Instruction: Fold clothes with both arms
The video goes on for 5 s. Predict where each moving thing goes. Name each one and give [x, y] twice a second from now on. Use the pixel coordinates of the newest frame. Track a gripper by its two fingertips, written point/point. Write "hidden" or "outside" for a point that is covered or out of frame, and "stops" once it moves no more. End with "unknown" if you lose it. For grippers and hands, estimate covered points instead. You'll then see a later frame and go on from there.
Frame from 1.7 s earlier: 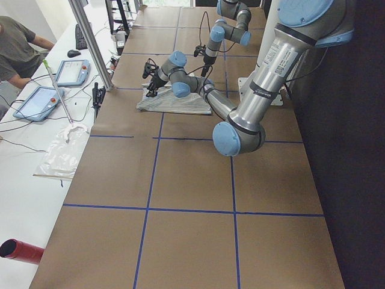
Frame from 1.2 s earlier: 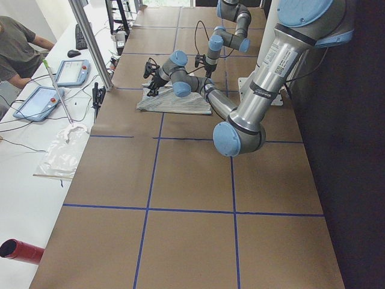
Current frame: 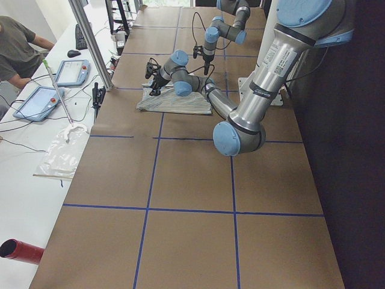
robot's left gripper: [151, 95]/[152, 88] [152, 92]/[153, 85] [153, 90]/[154, 83] [154, 89]/[155, 82] [154, 88]/[155, 81] [155, 87]/[156, 80] [156, 85]/[157, 78] stops
robot's right gripper: [206, 75]/[208, 65] [197, 79]/[199, 70] [191, 87]/[192, 78] [191, 88]/[192, 79] [190, 84]/[191, 74] [191, 75]/[192, 67] [181, 76]/[183, 67] [171, 85]/[173, 76] [169, 87]/[171, 78] [166, 81]/[168, 72] [167, 77]/[169, 68]

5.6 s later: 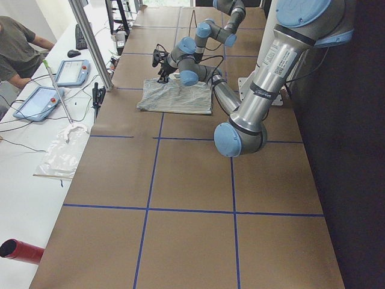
robot's left gripper: [159, 83]/[159, 75] [159, 84]/[160, 76] [159, 84]/[159, 77] [159, 84]/[159, 77] [159, 84]/[159, 77] [159, 84]/[159, 77] [159, 85]/[160, 77] [167, 89]/[167, 81] [197, 101]/[195, 93] [215, 109]/[212, 101] [219, 111]/[216, 104]
robot's right gripper: [191, 77]/[196, 71] [202, 82]/[209, 78] [206, 84]/[213, 80] [209, 84]/[214, 82] [209, 84]/[214, 82] [208, 83]/[210, 82] [208, 82]/[208, 82] [209, 78]/[209, 77] [212, 74]/[213, 74] stops

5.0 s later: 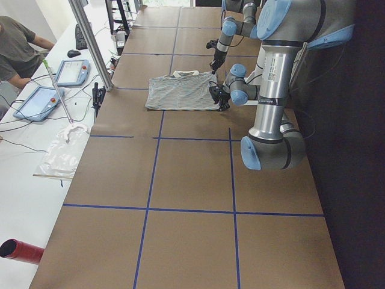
striped grey shirt: [183, 92] [183, 92] [184, 92] [186, 90] [188, 89] [184, 90] [180, 91] [179, 91] [176, 90] stops
robot's left gripper: [219, 111]/[216, 104] [220, 111]/[218, 106] [221, 110]/[220, 108] [221, 101]/[221, 101] [222, 83]/[222, 83] [198, 81]/[198, 81] [182, 86]/[182, 86] [162, 96]/[161, 96] [145, 99]/[145, 92] [146, 101]/[147, 95] [129, 135]/[134, 127]
robot's right gripper: [214, 74]/[214, 74] [214, 74]/[214, 74] [214, 74]/[214, 74] [214, 74]/[215, 73] [220, 64]/[220, 64] [197, 62]/[198, 61] [179, 66]/[179, 66] [164, 73]/[165, 73] [147, 69]/[154, 66] [152, 55]/[160, 51] [163, 26]/[165, 21]

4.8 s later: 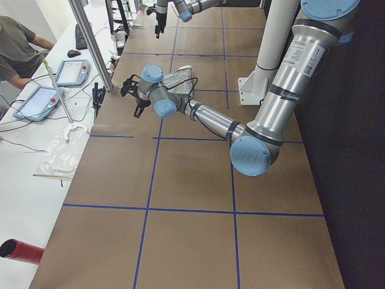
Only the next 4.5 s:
robot's left gripper: [136, 121]/[139, 114] [123, 159]/[135, 145] [144, 197]/[155, 178] [156, 207]/[166, 187] [160, 205]/[169, 185] [159, 203]/[169, 183] [160, 203]/[169, 183] [159, 201]/[168, 181] [156, 194]/[166, 174] [158, 197]/[168, 177]
robot's right gripper: [160, 37]/[164, 32] [171, 11]/[172, 5] [184, 5]/outside [188, 6]/[187, 1] [189, 8]/[188, 2] [190, 8]/[189, 3] [189, 9]/[189, 5] [189, 9]/[189, 4] [189, 8]/[188, 4] [191, 9]/[191, 4]

